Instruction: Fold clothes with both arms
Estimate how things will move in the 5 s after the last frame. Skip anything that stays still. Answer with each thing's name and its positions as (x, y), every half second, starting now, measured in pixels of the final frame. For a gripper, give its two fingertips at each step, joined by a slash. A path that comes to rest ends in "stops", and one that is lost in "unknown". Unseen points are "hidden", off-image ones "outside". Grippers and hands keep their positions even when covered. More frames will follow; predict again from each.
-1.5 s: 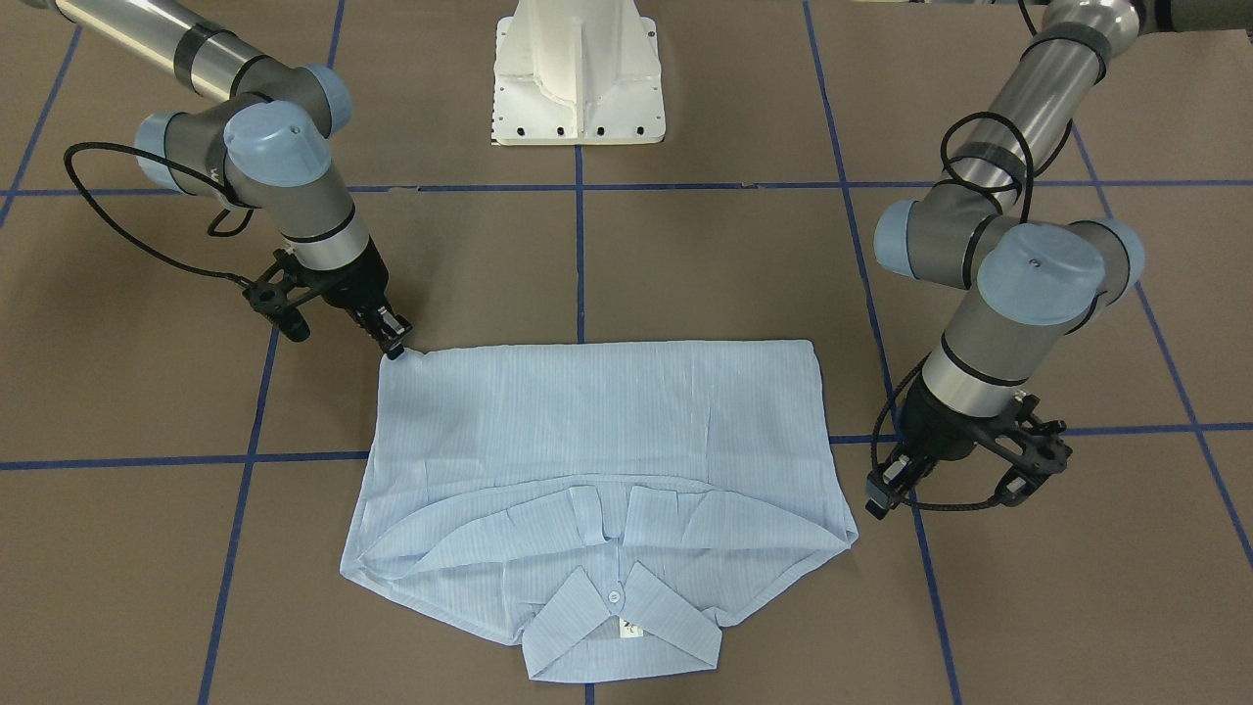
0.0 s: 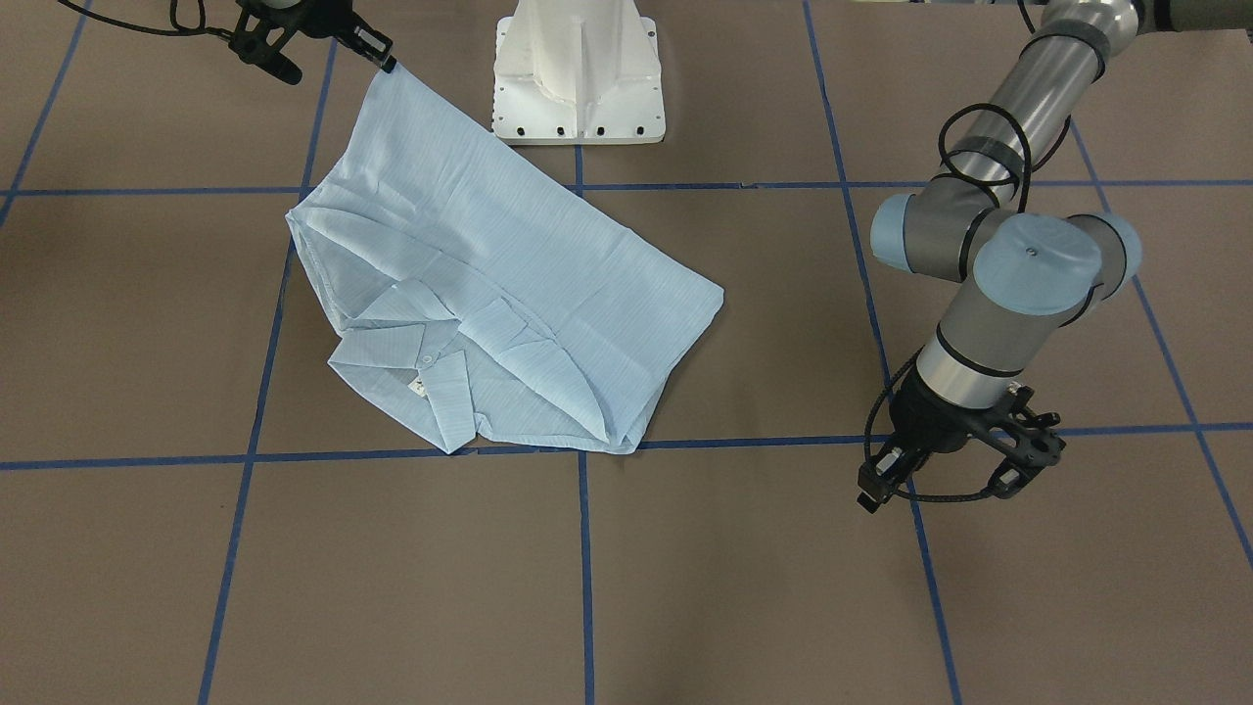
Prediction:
light blue collared shirt: (491, 298) (494, 300) (497, 302) (497, 302) (497, 302) (497, 302) (519, 325) (548, 358) (573, 385) (579, 392) (586, 399)
robot's left gripper: (878, 500)/(866, 508) (835, 425)/(820, 435) (759, 315)/(727, 330) (728, 286)/(700, 301) (712, 272)/(684, 287) (705, 275)/(685, 286) (703, 289)/(703, 289) (739, 379)/(739, 379) (742, 522)/(742, 522) (753, 510)/(730, 520) (806, 431)/(782, 438)
robot's right gripper: (392, 69)/(392, 68) (394, 107)/(372, 94) (360, 215)/(319, 187) (343, 287)/(299, 260) (338, 295)/(292, 270) (334, 297)/(288, 272) (331, 297)/(285, 272) (335, 299)/(289, 273) (368, 293)/(321, 271) (418, 299)/(370, 283) (491, 280)/(438, 270)

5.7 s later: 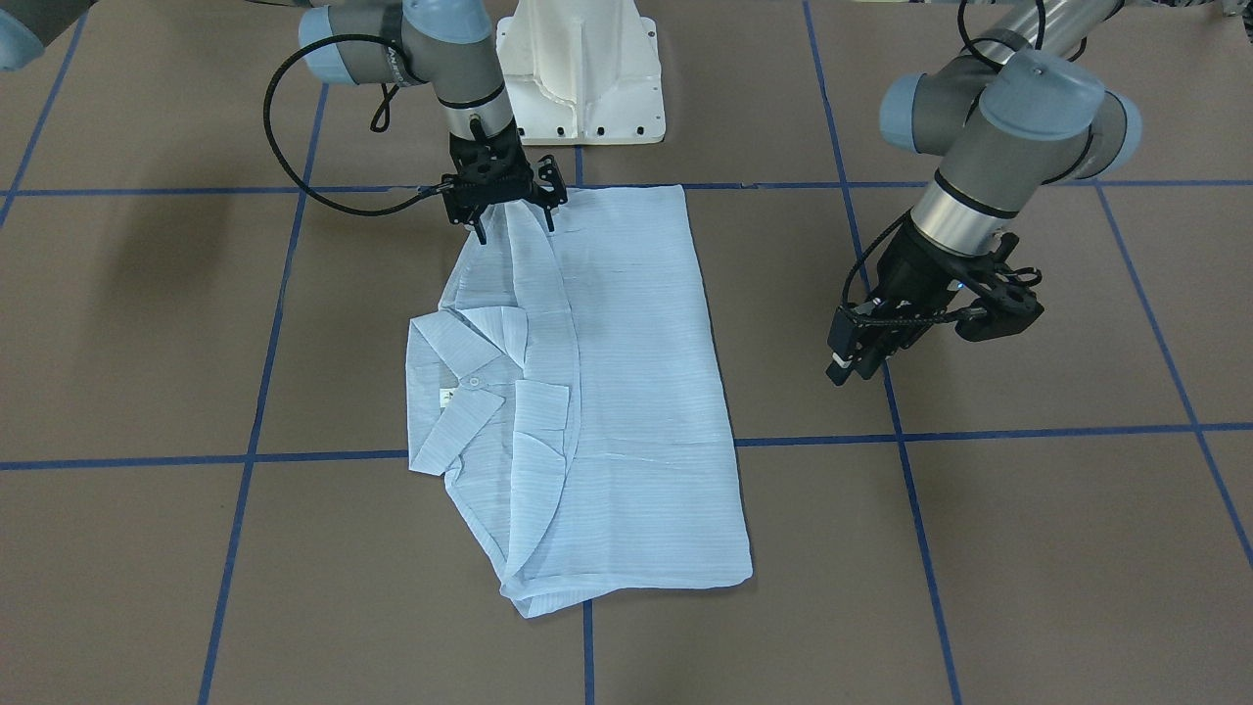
robot's left gripper: (859, 377)/(833, 383) (864, 375)/(838, 380) (863, 374)/(837, 379) (864, 374)/(838, 379) (864, 371)/(837, 376) (865, 361)/(839, 365) (865, 355)/(838, 360) stops
robot's right gripper: (550, 230)/(488, 242) (546, 225)/(489, 248) (540, 226)/(485, 249) (526, 234)/(471, 256) (460, 237)/(402, 258) (424, 228)/(363, 248) (469, 246)/(407, 266) (506, 283)/(445, 301) (481, 322)/(416, 339) (417, 326)/(348, 345) (445, 305)/(375, 314)

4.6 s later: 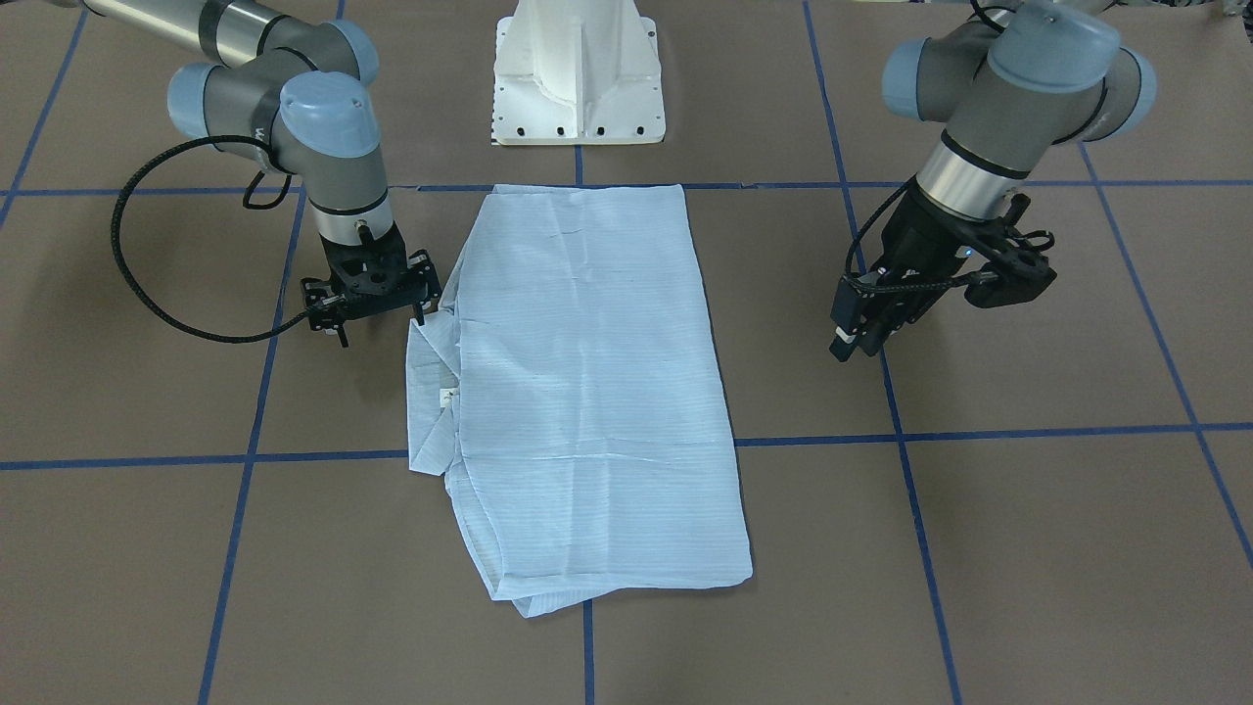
robot's left gripper: (864, 354)/(837, 359) (864, 348)/(837, 353) (864, 347)/(837, 351) (865, 346)/(838, 350) (864, 344)/(837, 349) (864, 344)/(837, 348) (864, 344)/(838, 349) (865, 344)/(838, 349) (866, 339)/(841, 343) (867, 335)/(842, 340) (796, 293)/(776, 301)
robot's right gripper: (418, 323)/(349, 343) (455, 296)/(386, 301) (501, 247)/(445, 232) (517, 219)/(479, 191) (520, 208)/(484, 179) (519, 209)/(484, 181) (516, 212)/(484, 185) (509, 212)/(488, 194) (502, 204)/(500, 202) stops

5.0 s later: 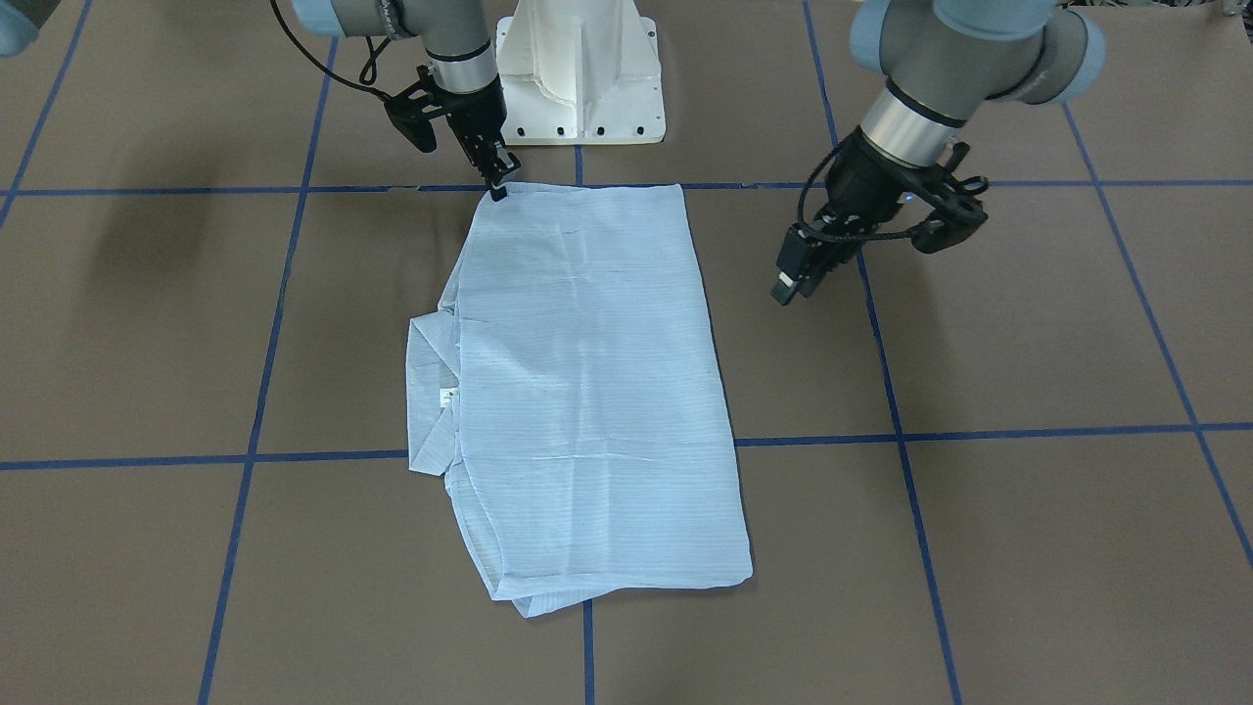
robot's left gripper: (796, 293)/(775, 300) (734, 226)/(718, 238) (706, 199)/(691, 212) (696, 191)/(679, 204) (688, 186)/(671, 200) (681, 182)/(664, 196) (678, 183)/(661, 197) (679, 189)/(662, 202) (679, 190)/(663, 203) (671, 196)/(670, 197) (663, 183)/(663, 183)

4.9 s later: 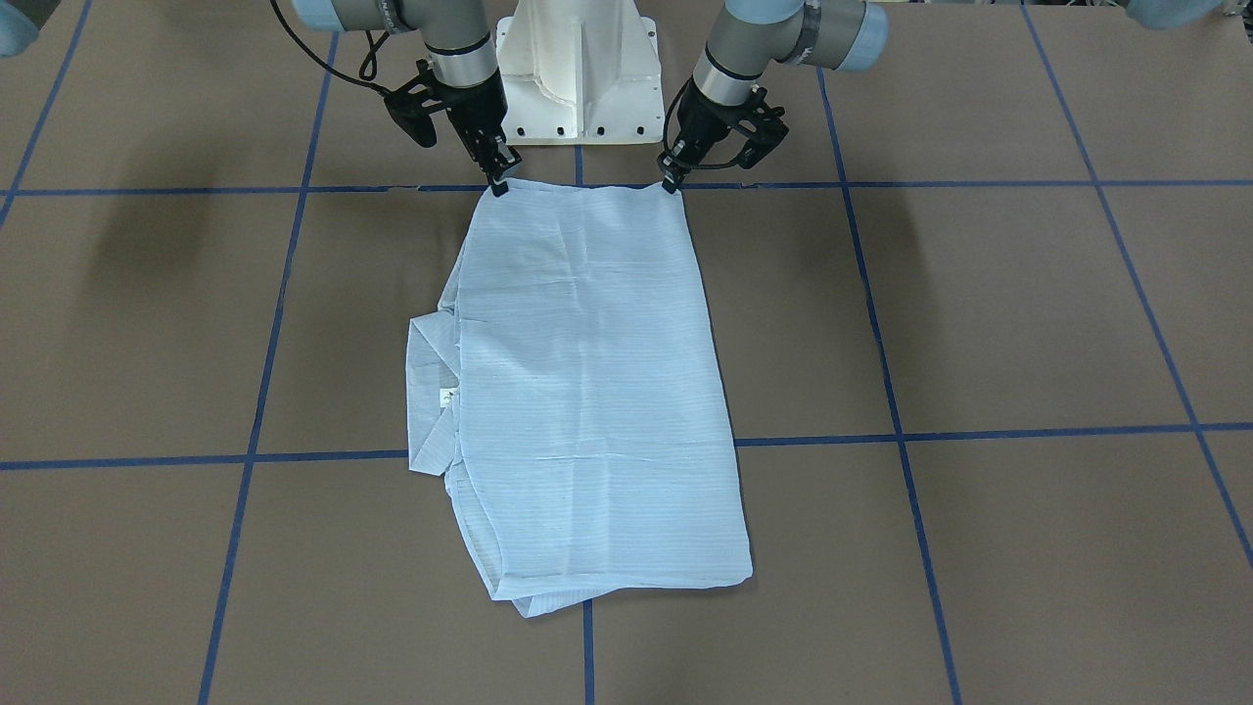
light blue collared shirt: (585, 400) (581, 378) (577, 360) (575, 348) (574, 350) (576, 373) (578, 396) (580, 415) (580, 424) stops
robot's left gripper: (667, 191)/(667, 191) (652, 154)/(652, 154) (648, 122)/(648, 122) (651, 108)/(651, 108) (670, 145)/(670, 145) (680, 215)/(680, 215) (701, 297)/(701, 297) (714, 393)/(714, 394) (721, 460)/(721, 460) (730, 500)/(730, 500) (727, 515)/(727, 515)
robot's right gripper: (501, 194)/(501, 194) (496, 167)/(496, 167) (491, 137)/(491, 137) (488, 128)/(487, 128) (476, 171)/(476, 171) (466, 241)/(466, 241) (466, 316)/(465, 316) (479, 408)/(479, 408) (500, 460)/(500, 460) (497, 499)/(497, 499) (496, 511)/(496, 511)

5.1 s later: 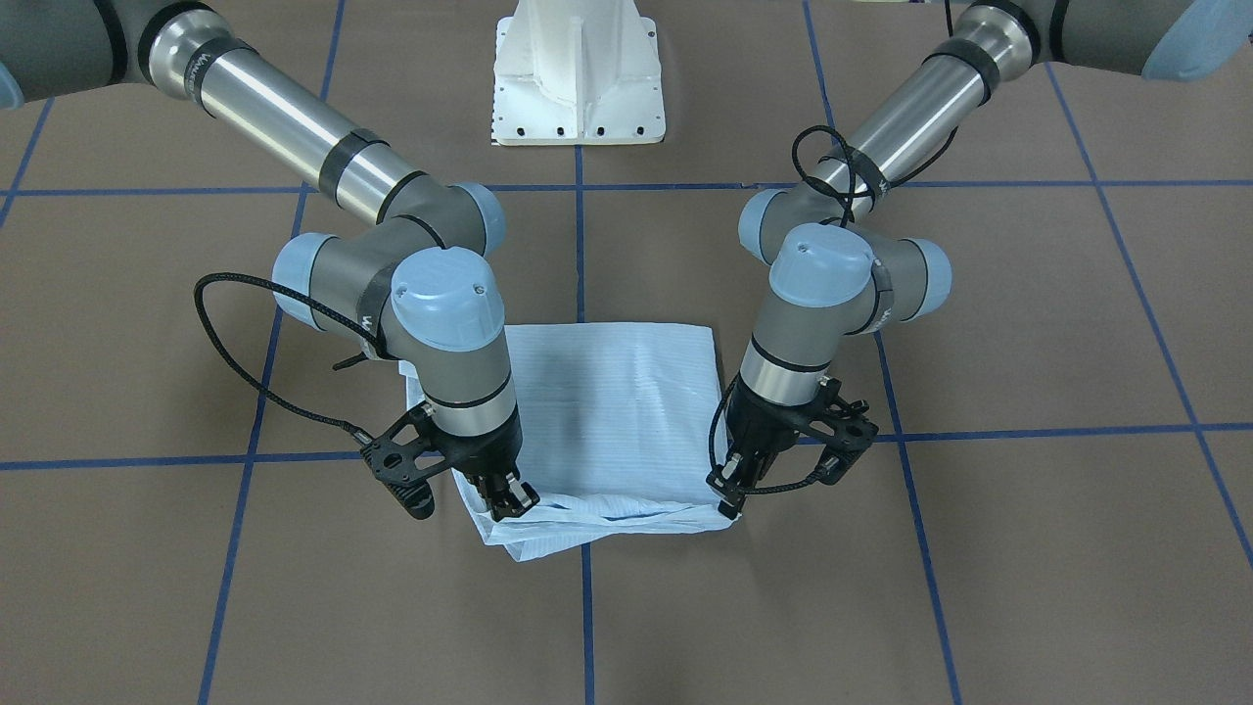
robot's left gripper: (728, 516)/(728, 516) (732, 521)/(731, 521) (752, 516)/(727, 537) (784, 493)/(750, 514) (898, 454)/(845, 454) (1083, 451)/(1008, 431) (1209, 404)/(1134, 377) outside/(1226, 357) outside outside outside
robot's right gripper: (499, 515)/(499, 514) (498, 520)/(498, 520) (517, 537)/(484, 506) (468, 543)/(409, 500) (298, 539)/(222, 521) (102, 526)/(7, 535) outside outside outside outside outside

